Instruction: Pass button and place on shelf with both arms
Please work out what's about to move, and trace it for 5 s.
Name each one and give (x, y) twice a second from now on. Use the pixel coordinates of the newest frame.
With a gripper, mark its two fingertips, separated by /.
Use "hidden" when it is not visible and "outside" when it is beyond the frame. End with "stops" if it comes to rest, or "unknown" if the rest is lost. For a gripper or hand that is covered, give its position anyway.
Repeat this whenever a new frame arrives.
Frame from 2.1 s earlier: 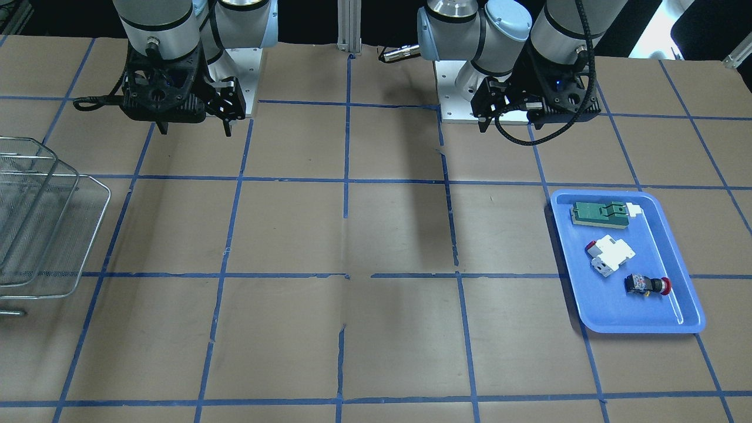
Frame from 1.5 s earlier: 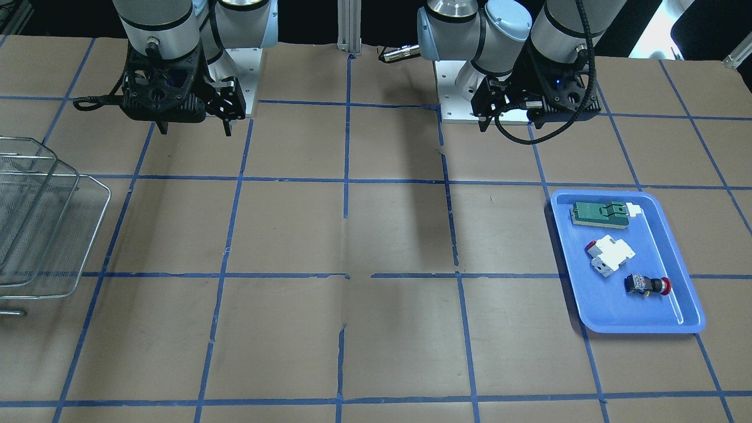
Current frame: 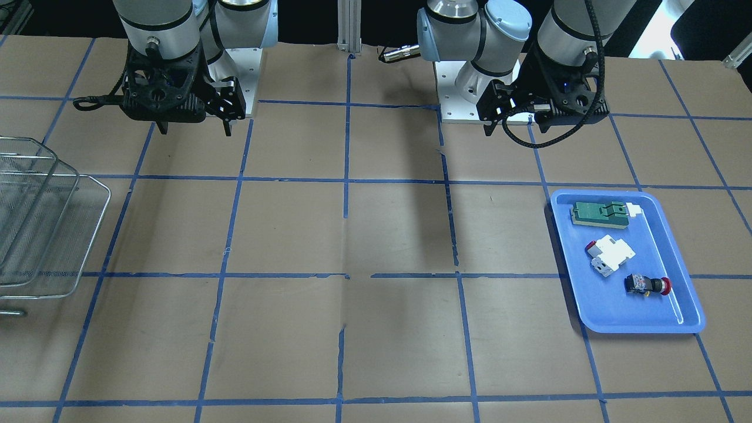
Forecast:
robot's left gripper: (538, 130)/(488, 132) (543, 131)/(493, 134) (586, 144)/(541, 155) (645, 166)/(624, 195) (662, 192)/(667, 232) (676, 223)/(688, 263) (680, 248)/(692, 288) (668, 256)/(678, 296) (659, 258)/(668, 297) (651, 261)/(659, 298) (650, 276)/(654, 290)

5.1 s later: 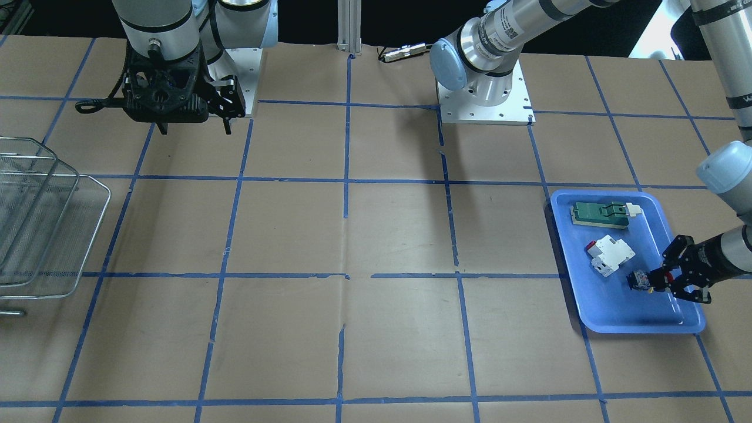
red-capped black push button: (650, 281) (613, 261) (576, 242) (507, 219) (428, 195) (351, 172) (326, 169) (308, 167) (301, 164) stops
robot's left gripper: (652, 275)/(656, 289) (650, 259)/(653, 274) (591, 238)/(594, 254) (486, 208)/(488, 225) (401, 179)/(401, 195) (364, 166)/(363, 182) (337, 164)/(336, 180) (319, 161)/(319, 177) (309, 156)/(309, 171) stops
robot's right gripper: (226, 132)/(167, 131) (226, 131)/(167, 131) (225, 131)/(166, 131) (200, 126)/(138, 122) (130, 141)/(69, 140) (125, 156)/(81, 168) (174, 159)/(149, 182) (231, 162)/(214, 188) (261, 159)/(248, 177) (292, 146)/(277, 165) (297, 148)/(285, 163)

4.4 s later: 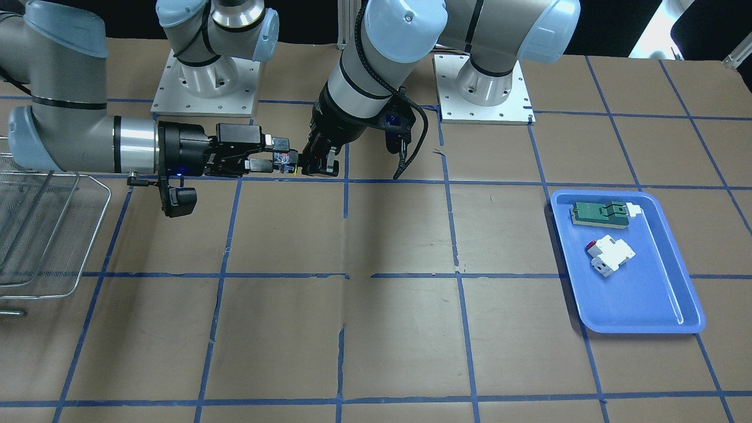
red-capped black push button: (295, 162) (296, 162) (297, 162) (277, 170) (239, 184) (200, 198) (84, 201) (30, 192) (24, 179) (20, 168) (20, 168)
robot's left gripper: (309, 156)/(308, 171) (309, 155)/(308, 171) (308, 155)/(308, 171) (312, 147)/(312, 176) (343, 157)/(345, 192) (471, 192)/(458, 224) (548, 156)/(506, 175) (555, 127)/(503, 132) (564, 122)/(512, 129) (553, 121)/(502, 127) (549, 119)/(498, 123)
robot's right gripper: (288, 148)/(273, 166) (297, 147)/(283, 164) (296, 152)/(289, 160) (296, 153)/(290, 160) (294, 154)/(287, 161) (222, 181)/(210, 187) (82, 190)/(63, 191) outside outside outside outside

